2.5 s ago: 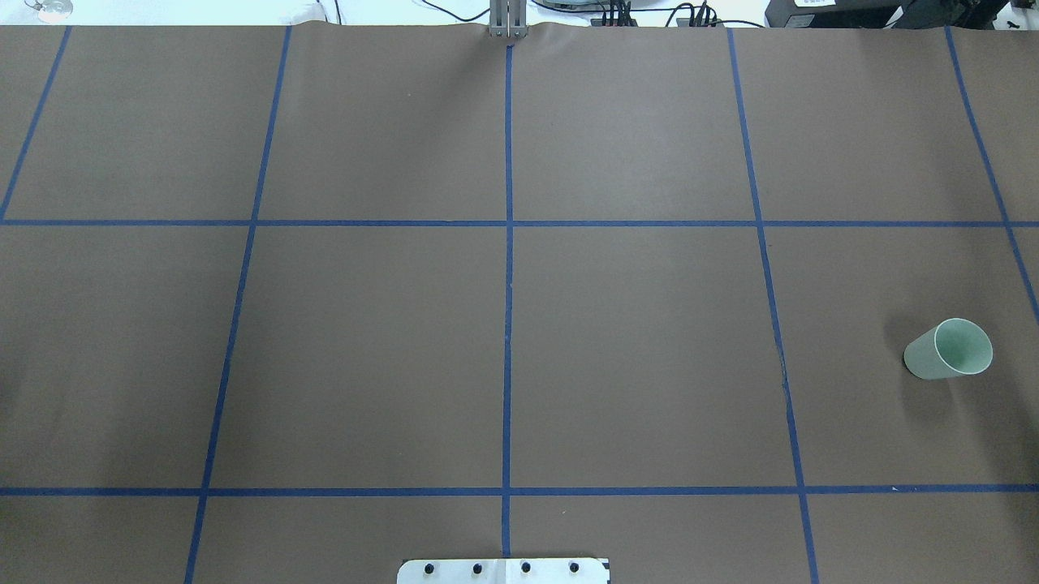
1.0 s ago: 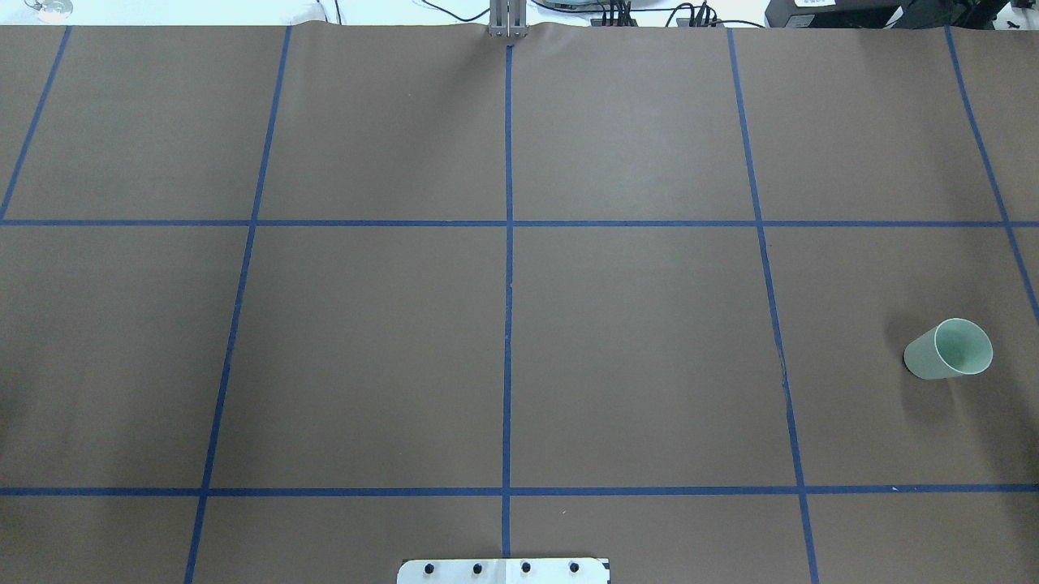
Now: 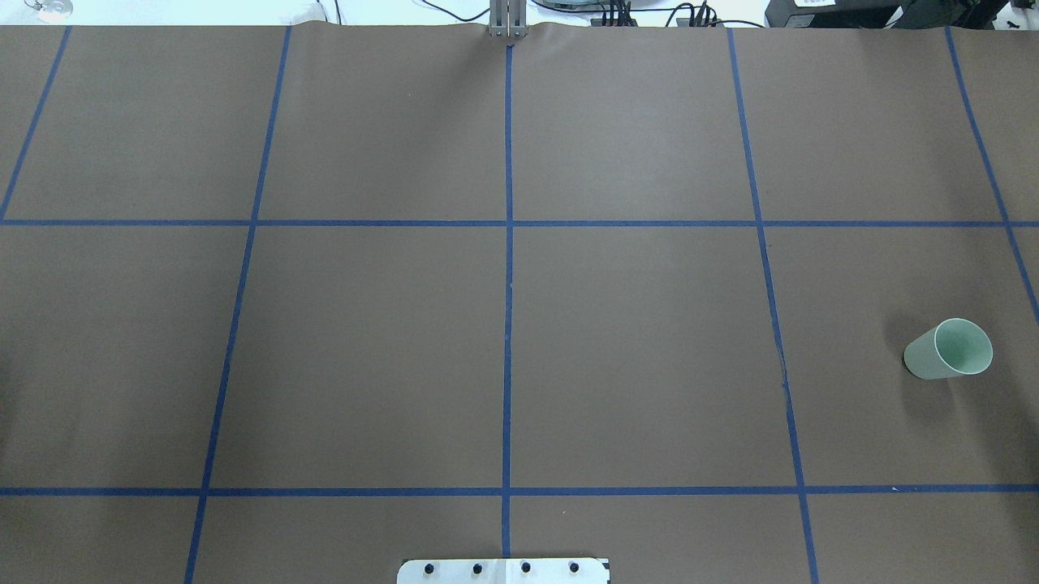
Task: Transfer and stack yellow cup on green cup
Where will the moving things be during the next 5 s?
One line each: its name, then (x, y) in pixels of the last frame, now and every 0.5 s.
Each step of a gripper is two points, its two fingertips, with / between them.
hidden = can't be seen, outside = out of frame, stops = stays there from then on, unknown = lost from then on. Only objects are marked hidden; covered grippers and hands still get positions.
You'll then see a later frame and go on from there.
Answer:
yellow cup: hidden hidden hidden hidden hidden (3, 133) (26, 152) (84, 154) (136, 156) (229, 173) (361, 207)
robot's left gripper: outside outside outside outside outside outside (38, 136)/(62, 170) (111, 143)/(113, 188) (165, 149)/(151, 199) (238, 159)/(225, 206) (380, 198)/(376, 243)
robot's right gripper: outside outside outside outside outside outside outside outside outside outside (996, 177)/outside

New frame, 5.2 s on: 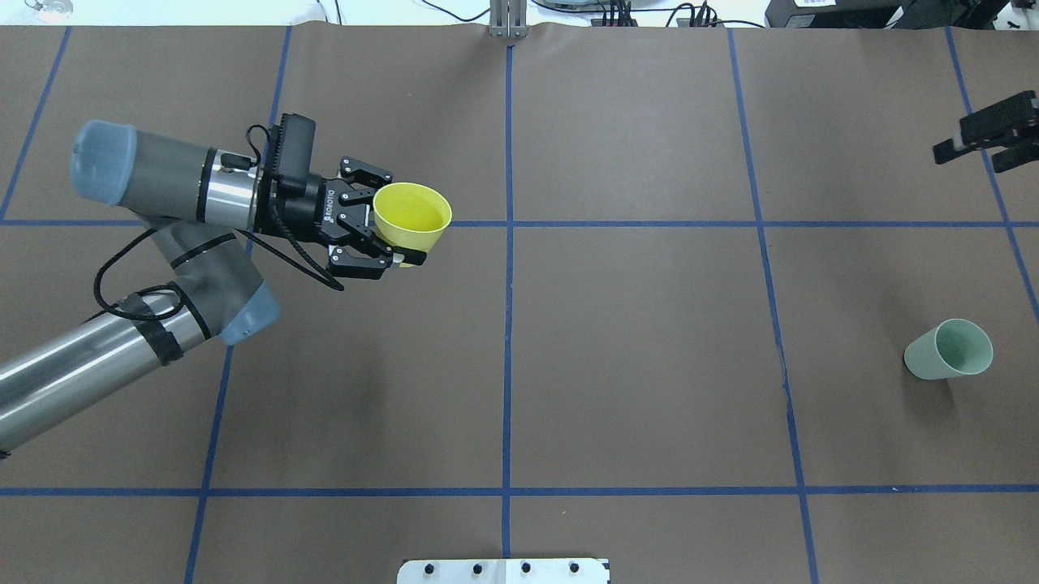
yellow cup: (411, 222) (460, 225) (478, 225) (487, 232) (490, 236) (489, 238) (487, 240) (497, 247) (508, 253) (546, 243) (618, 176)
robot's left gripper: (419, 209)/(417, 255) (476, 214)/(476, 261) (494, 214)/(495, 262) (503, 219)/(505, 267) (505, 222)/(508, 270) (504, 223)/(507, 271) (503, 226)/(505, 274) (506, 234)/(508, 283) (507, 235)/(509, 294) (498, 212)/(506, 277) (489, 205)/(499, 269)
robot's right gripper: (943, 159)/(997, 166) (738, 145)/(797, 164) (589, 186)/(659, 206) (499, 190)/(574, 214) (479, 216)/(554, 237) (496, 231)/(568, 250) (495, 244)/(565, 259) (510, 254)/(525, 257) (526, 259)/(530, 260) (566, 260)/(569, 261) (636, 183)/(640, 184)

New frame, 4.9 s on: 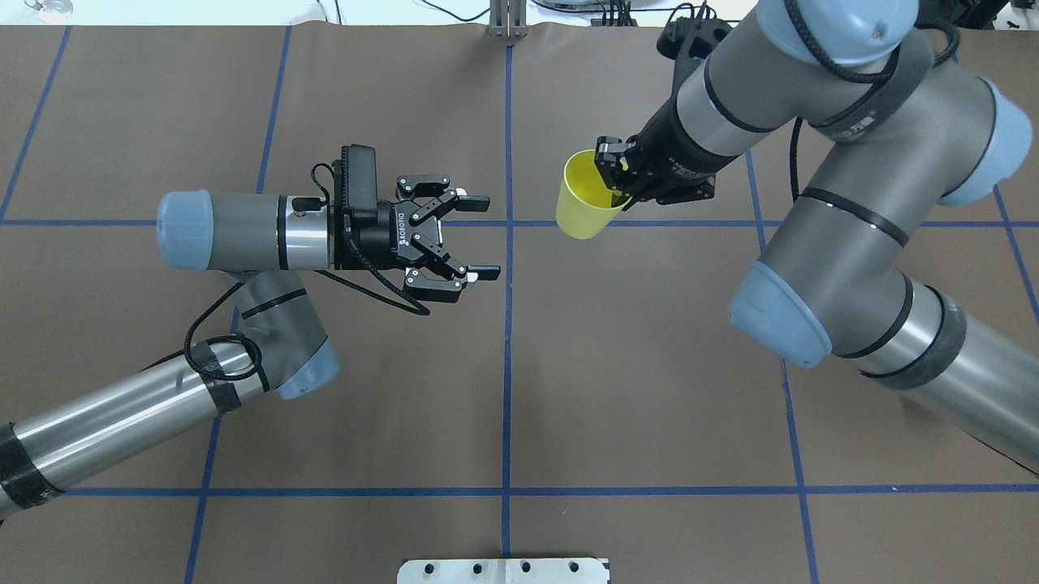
yellow cup: (591, 195) (742, 109) (880, 99) (970, 129) (1001, 143) (1008, 161) (1015, 189) (1019, 213) (1022, 230) (1011, 282) (996, 314)
robot's left gripper: (491, 206)/(501, 270) (466, 178)/(481, 239) (381, 94)/(404, 148) (241, 55)/(268, 99) (85, 81)/(118, 121) outside outside outside outside outside outside
robot's right gripper: (618, 202)/(621, 203) (768, 112)/(772, 113) (908, 102)/(912, 102) (1000, 130)/(1004, 129) (1031, 138)/(1035, 138) outside outside outside outside (1037, 295)/outside (1025, 317)/(1028, 317)

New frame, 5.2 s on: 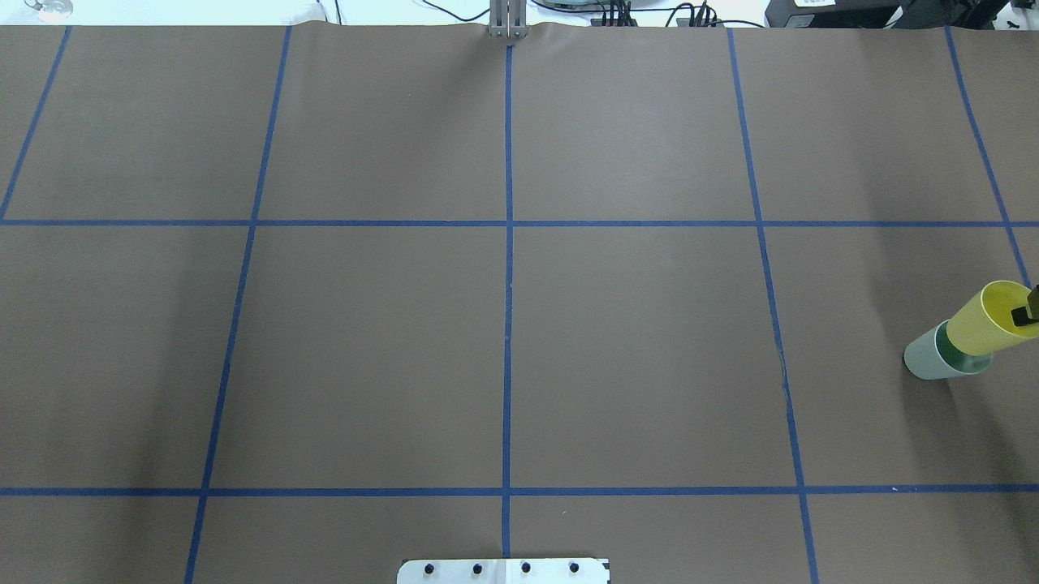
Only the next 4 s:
yellow cup: (992, 318) (979, 329) (967, 340) stops
robot's right gripper: (1017, 320)/(1020, 320) (1007, 327)/(1010, 327) (990, 323)/(1029, 323) (1019, 313)/outside outside outside stops

